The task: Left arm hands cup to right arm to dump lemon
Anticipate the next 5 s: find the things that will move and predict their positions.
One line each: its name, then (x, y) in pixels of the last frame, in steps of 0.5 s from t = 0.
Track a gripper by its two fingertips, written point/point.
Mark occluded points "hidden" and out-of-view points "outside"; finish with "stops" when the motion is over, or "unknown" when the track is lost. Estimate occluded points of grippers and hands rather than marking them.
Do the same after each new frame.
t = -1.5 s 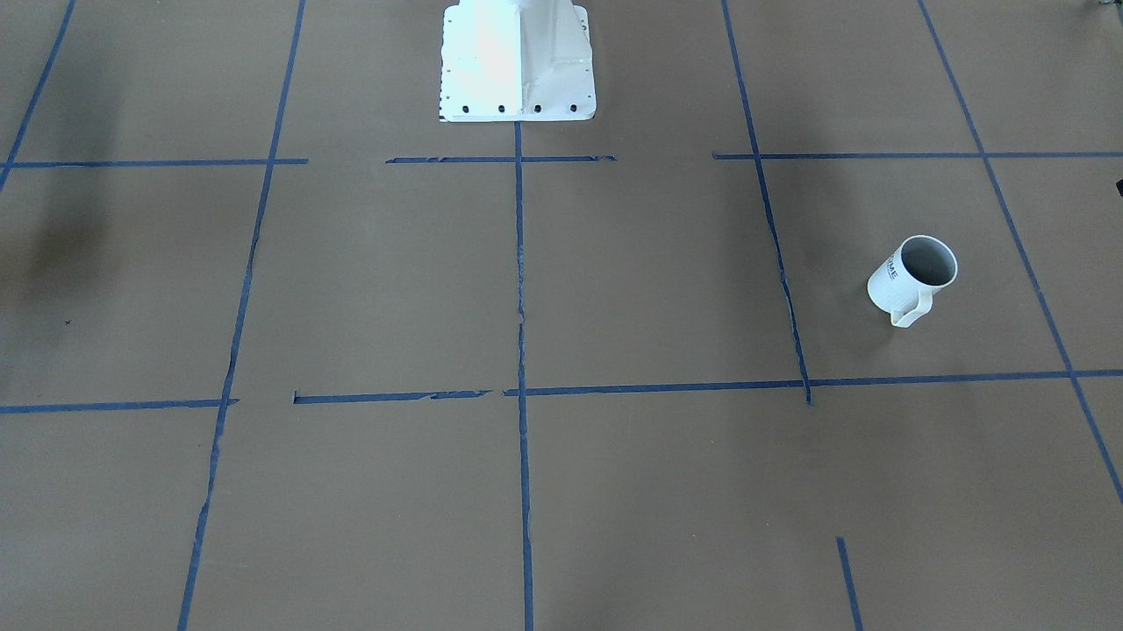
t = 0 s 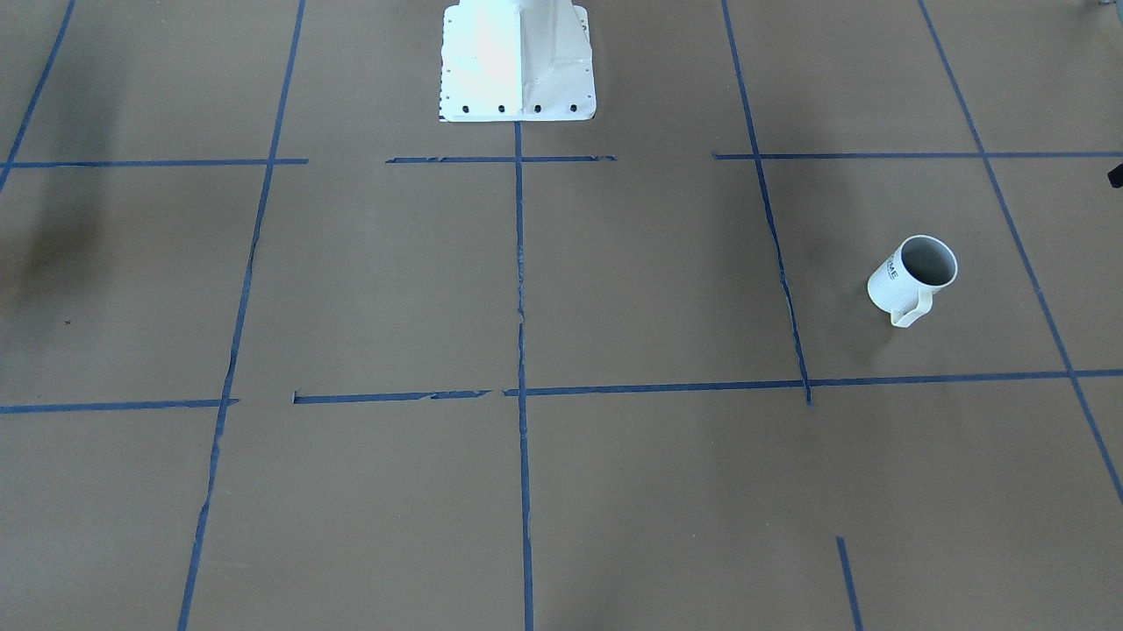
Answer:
white mug: (912, 280) (912, 280) (912, 280) (912, 280) (912, 280) (912, 280) (871, 282) (817, 285) (763, 287) (674, 291) (618, 313)
robot's left gripper: outside/(1099, 179) outside/(1098, 177) (1075, 208)/(1015, 196) (994, 241)/(934, 237) (973, 255)/(916, 253) (943, 257)/(907, 256) (910, 259)/(907, 259) (863, 267)/(860, 267) (768, 270)/(765, 270) (684, 272)/(681, 272) (647, 288)/(644, 289)
robot's right gripper: outside outside outside outside outside outside outside (97, 181)/(38, 207) (255, 197)/(195, 223) (362, 172)/(298, 203) (448, 121)/(385, 154)

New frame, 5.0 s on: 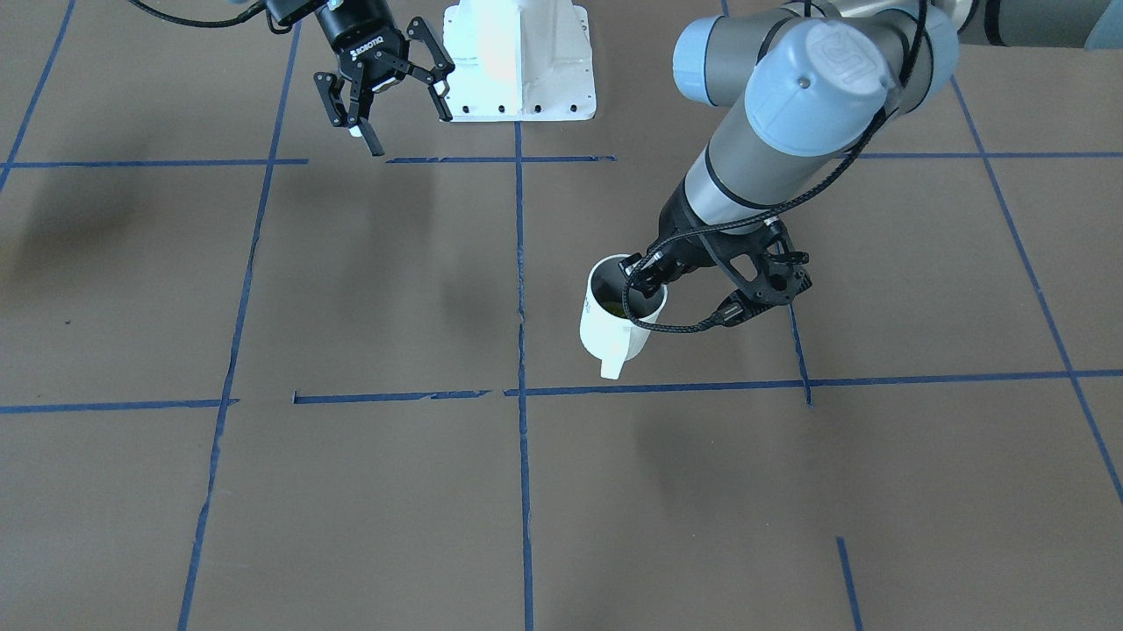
white mug: (619, 314) (591, 304) (563, 294) (534, 284) (497, 278) (471, 256) (451, 235) (445, 227) (442, 217) (439, 208) (418, 211)
lemon slice: (618, 315) (591, 305) (564, 294) (538, 283) (499, 278) (473, 256) (453, 235) (447, 227) (443, 217) (439, 208) (419, 211)
robot's left gripper: (648, 288)/(645, 289) (626, 282)/(623, 284) (584, 259)/(581, 261) (566, 257)/(563, 258) (517, 245)/(514, 246) (493, 219)/(490, 220) (487, 209)/(484, 210) (478, 200)/(475, 201) (473, 185)/(470, 186) (468, 164)/(463, 167) (486, 121)/(440, 136)
robot's right gripper: (446, 122)/(383, 155) (462, 122)/(395, 152) (475, 141)/(402, 169) (473, 180)/(394, 204) (482, 190)/(403, 214) (485, 194)/(406, 217) (483, 201)/(404, 224) (482, 203)/(403, 225) (481, 204)/(402, 226) (478, 211)/(406, 231) (475, 215)/(403, 234)

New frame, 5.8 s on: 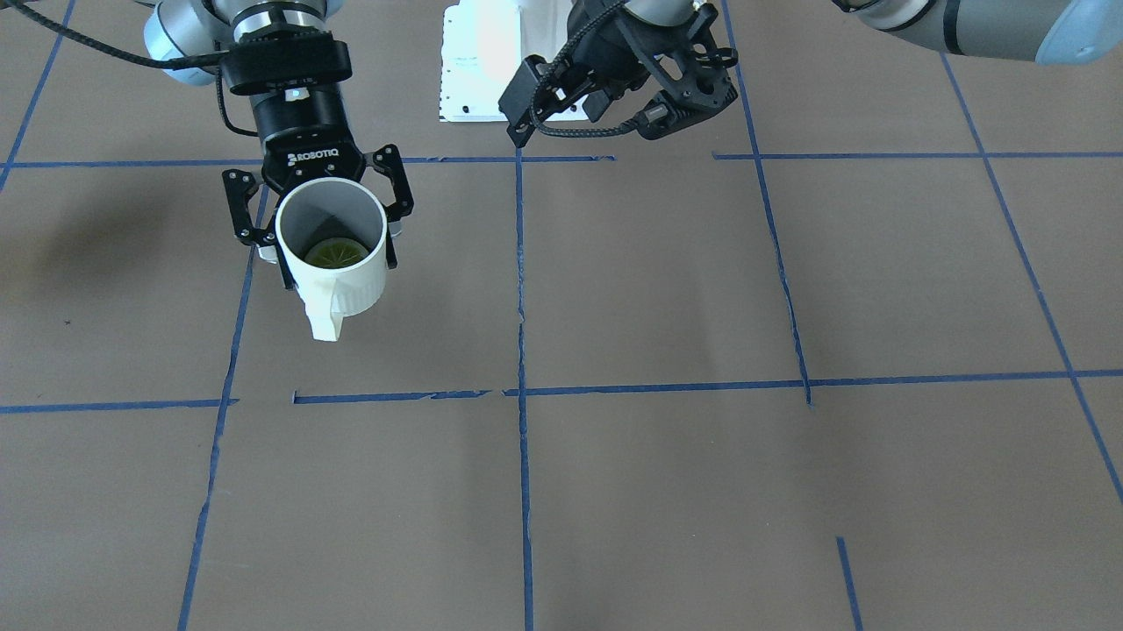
white mug: (333, 252) (240, 284) (153, 314) hidden hidden hidden hidden hidden hidden hidden hidden
lemon slice: (335, 256) (249, 286) (168, 314) hidden hidden hidden hidden hidden hidden hidden hidden
robot's left gripper: (585, 118)/(518, 141) (612, 130)/(551, 156) (626, 140)/(566, 167) (631, 147)/(572, 174) (632, 148)/(573, 176) (636, 152)/(576, 179) (675, 182)/(613, 205) (747, 213)/(685, 232) (763, 217)/(701, 236) stops
robot's right gripper: (391, 269)/(300, 290) (290, 315)/(188, 339) (174, 326)/(68, 350) (57, 306)/outside outside outside outside outside outside outside outside

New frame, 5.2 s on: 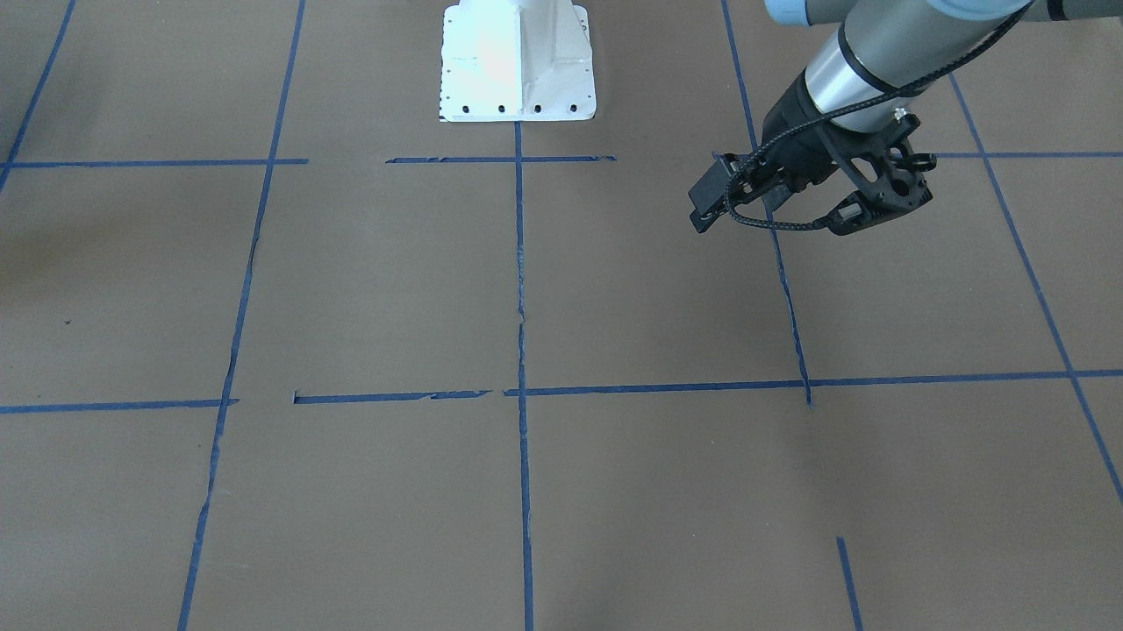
robot's left gripper: (761, 205)/(699, 224) (761, 198)/(698, 217) (760, 190)/(697, 209) stops

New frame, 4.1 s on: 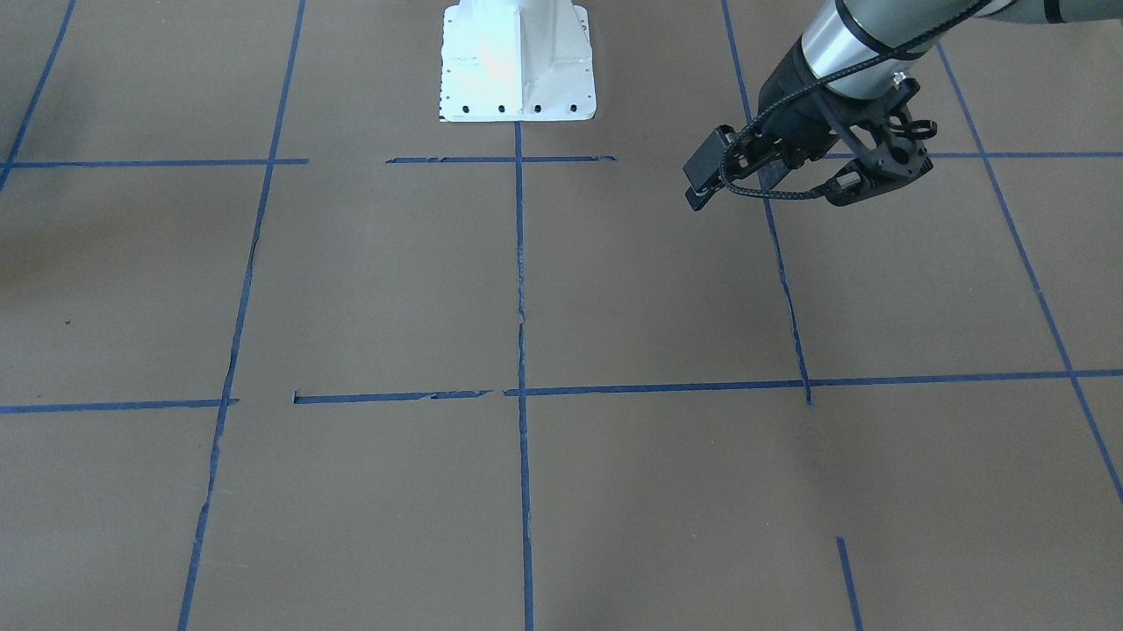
white mug: hidden hidden hidden hidden (45, 345) (194, 304) (288, 274) (365, 246) (442, 219) (455, 217) (461, 216)
robot's left gripper: (759, 184)/(694, 203) (759, 184)/(695, 203) (759, 187)/(695, 206) (752, 193)/(687, 212) (738, 203)/(670, 222) (714, 218)/(643, 238) (656, 231)/(579, 254) (602, 214)/(518, 231) (578, 206)/(493, 219) (562, 195)/(478, 205) (548, 194)/(476, 202)
robot's right gripper: outside outside outside outside (74, 351)/(6, 375) (248, 316)/(170, 332) (392, 283)/(314, 292) (460, 247)/(386, 259) (487, 236)/(413, 247) (499, 230)/(425, 242) (504, 227)/(431, 239)

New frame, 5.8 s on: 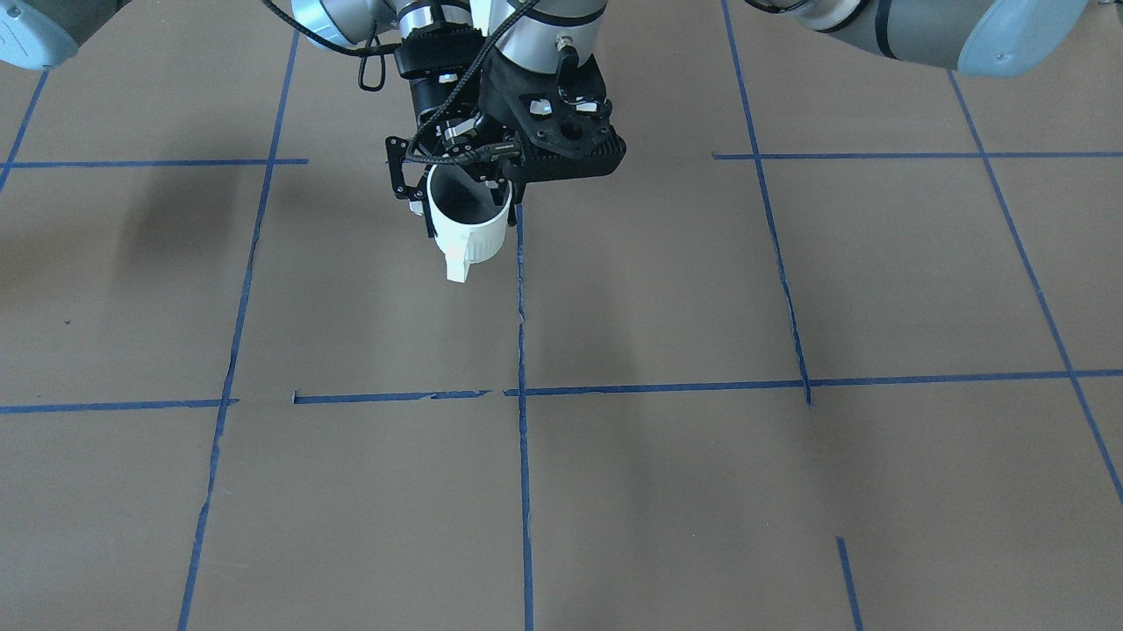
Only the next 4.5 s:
white mug: (469, 214) (472, 207) (482, 199) (581, 193) (670, 206) (758, 224) (844, 251) (906, 267) (930, 263) (933, 272)
robot's left gripper: (525, 197)/(489, 201) (515, 195)/(509, 196) (523, 187)/(519, 187) (627, 179)/(623, 179) (757, 196)/(754, 197) (838, 225)/(835, 225) (915, 248)/(912, 248) (945, 258)/(943, 258) (962, 250)/(960, 250) (965, 257)/(962, 257)
robot's right gripper: (509, 227)/(437, 238) (516, 220)/(438, 232) (515, 219)/(439, 231) (509, 228)/(431, 239) (502, 238)/(422, 253) (439, 274)/(354, 293) (331, 313)/(238, 337) (138, 317)/(35, 346) (23, 299)/outside outside

